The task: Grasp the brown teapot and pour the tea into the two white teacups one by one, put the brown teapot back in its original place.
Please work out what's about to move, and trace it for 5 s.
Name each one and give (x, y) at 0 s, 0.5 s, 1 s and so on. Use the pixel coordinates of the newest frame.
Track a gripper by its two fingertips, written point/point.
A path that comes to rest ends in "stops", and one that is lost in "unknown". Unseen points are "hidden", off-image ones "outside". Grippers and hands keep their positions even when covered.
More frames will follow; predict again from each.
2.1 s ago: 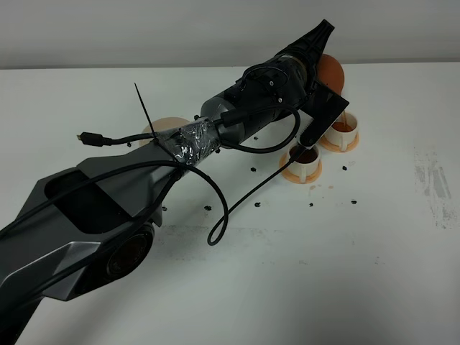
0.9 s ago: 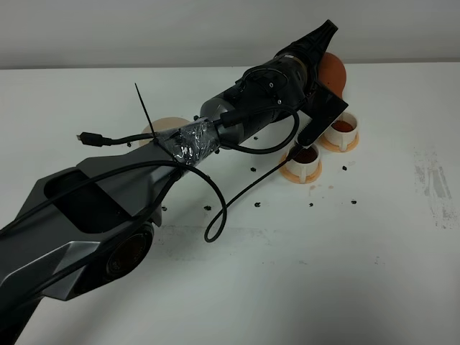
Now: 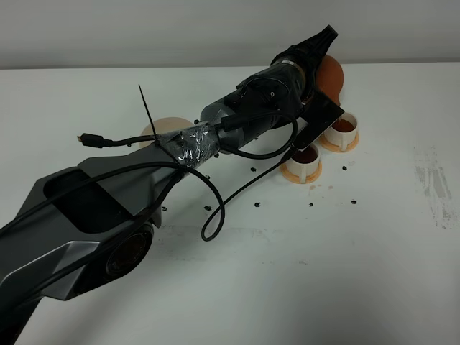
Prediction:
brown teapot: (320, 79) (322, 77) (327, 78) (327, 78) (328, 78) (329, 73) (318, 69) (312, 89) (352, 118) (370, 143) (358, 163)
black robot gripper: (304, 70)/(298, 65) (306, 68)/(301, 63) (312, 68)/(306, 63) (313, 68)/(307, 63) (314, 68)/(308, 62) (314, 64)/(308, 59) (297, 65)/(292, 59) (284, 91)/(279, 84) (320, 125)/(317, 117) (336, 153)/(334, 144) (327, 172)/(325, 163)

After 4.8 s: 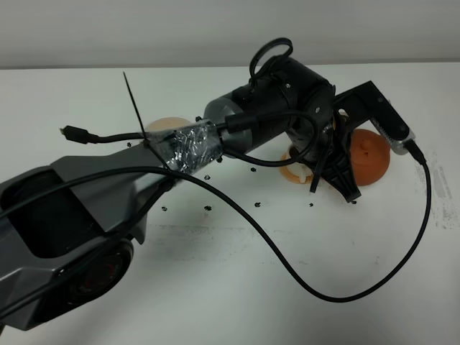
brown teapot: (361, 157) (352, 176) (359, 136) (279, 125) (198, 113) (170, 124) (162, 135) stops
black robot gripper: (329, 166)/(327, 157) (322, 183)/(320, 175) (326, 147)/(324, 137) (252, 141)/(247, 134) (177, 136)/(170, 132) (154, 147)/(146, 142) (147, 155)/(139, 151) (146, 154)/(138, 150) (149, 148)/(135, 146) outside outside

